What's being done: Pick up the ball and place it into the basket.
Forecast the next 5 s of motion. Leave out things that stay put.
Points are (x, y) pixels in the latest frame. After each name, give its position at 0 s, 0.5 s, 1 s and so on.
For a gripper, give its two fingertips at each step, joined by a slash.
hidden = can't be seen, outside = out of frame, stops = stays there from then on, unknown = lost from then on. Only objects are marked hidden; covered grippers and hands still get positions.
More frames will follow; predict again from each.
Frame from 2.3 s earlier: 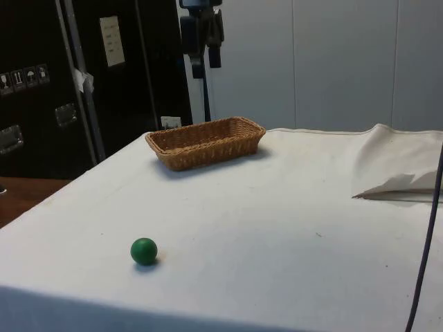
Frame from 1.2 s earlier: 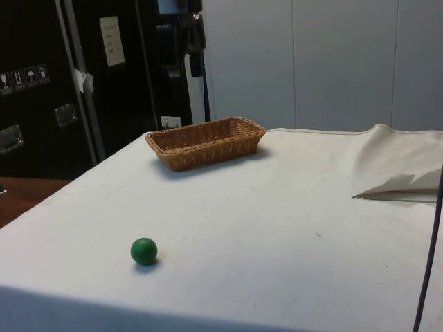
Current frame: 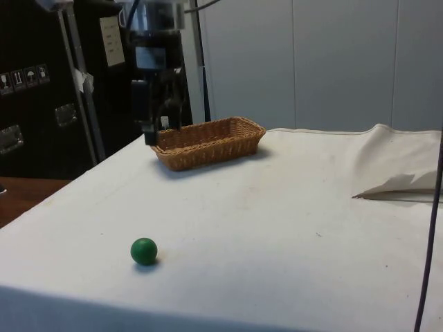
green ball: (144, 251) (144, 251) (144, 251) (144, 251) (144, 251) (143, 252) (140, 255) (140, 249) (150, 216) (162, 188) (171, 172)
black two-finger gripper: (151, 144)/(176, 128) (137, 170)/(161, 150) (129, 200)/(154, 178) (125, 228)/(151, 205) (123, 250)/(150, 225) (122, 267)/(149, 242) (126, 267)/(145, 250) (130, 259)/(145, 245) (141, 226)/(155, 213) (153, 197)/(166, 185) (163, 180)/(175, 169)

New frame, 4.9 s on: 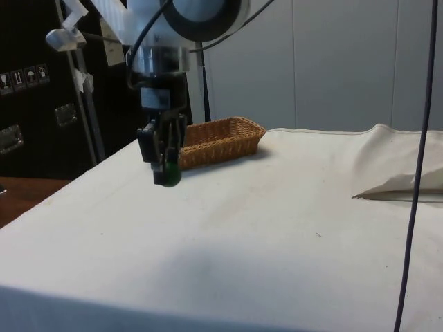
green ball: (170, 175) (179, 158) (179, 143) (179, 131) (185, 122) (190, 118) (193, 125) (195, 121) (200, 126) (204, 133) (206, 140)
black two-finger gripper: (161, 183)/(173, 172) (170, 167)/(182, 156) (171, 151)/(181, 141) (171, 137)/(182, 128) (179, 128)/(189, 119) (184, 124)/(193, 116) (187, 131)/(195, 123) (188, 127)/(197, 119) (194, 132)/(202, 124) (199, 139)/(207, 131) (199, 146)/(209, 137)

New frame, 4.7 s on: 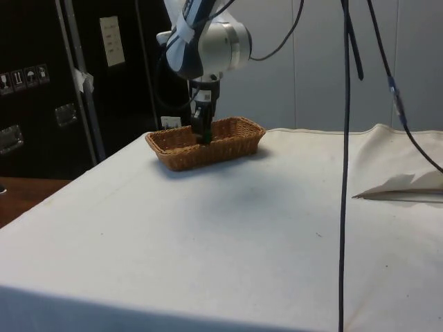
green ball: (206, 138) (207, 140) (213, 140) (217, 140) (217, 140) (220, 142) stops
black two-finger gripper: (201, 144)/(208, 136) (198, 147)/(209, 137) (196, 139)/(208, 129) (193, 128)/(207, 117) (190, 114)/(202, 100) (189, 105)/(199, 89) (187, 102)/(195, 86) (188, 114)/(195, 97) (194, 131)/(202, 114) (200, 136)/(210, 119) (204, 134)/(218, 118)

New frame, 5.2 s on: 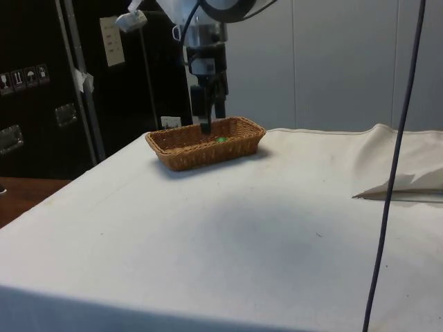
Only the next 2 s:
black two-finger gripper: (206, 133)/(221, 118) (210, 129)/(226, 115) (204, 123)/(222, 111) (198, 117)/(219, 105) (193, 113)/(212, 101)

